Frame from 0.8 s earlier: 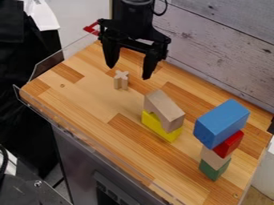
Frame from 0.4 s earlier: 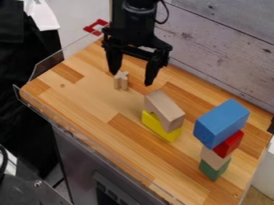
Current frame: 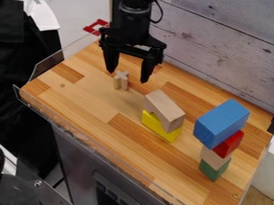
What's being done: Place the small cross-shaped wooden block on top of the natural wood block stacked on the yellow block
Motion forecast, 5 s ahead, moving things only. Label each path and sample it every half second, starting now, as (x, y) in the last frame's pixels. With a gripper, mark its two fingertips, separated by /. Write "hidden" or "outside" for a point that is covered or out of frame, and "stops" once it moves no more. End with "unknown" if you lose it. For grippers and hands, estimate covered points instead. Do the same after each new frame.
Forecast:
small cross-shaped wooden block: (121, 80) (121, 80) (121, 80) (120, 80) (118, 78) (120, 70) (134, 55) (140, 70) (153, 87) (161, 95) (162, 98)
black robot gripper: (111, 72)/(143, 83) (106, 76)/(138, 83) (102, 79)/(133, 84) (102, 81)/(130, 84) (105, 81)/(128, 84) (110, 75)/(129, 78) (123, 60)/(143, 67) (129, 74)/(149, 83) (141, 91)/(160, 101) (148, 96)/(170, 108) (147, 95)/(173, 109)

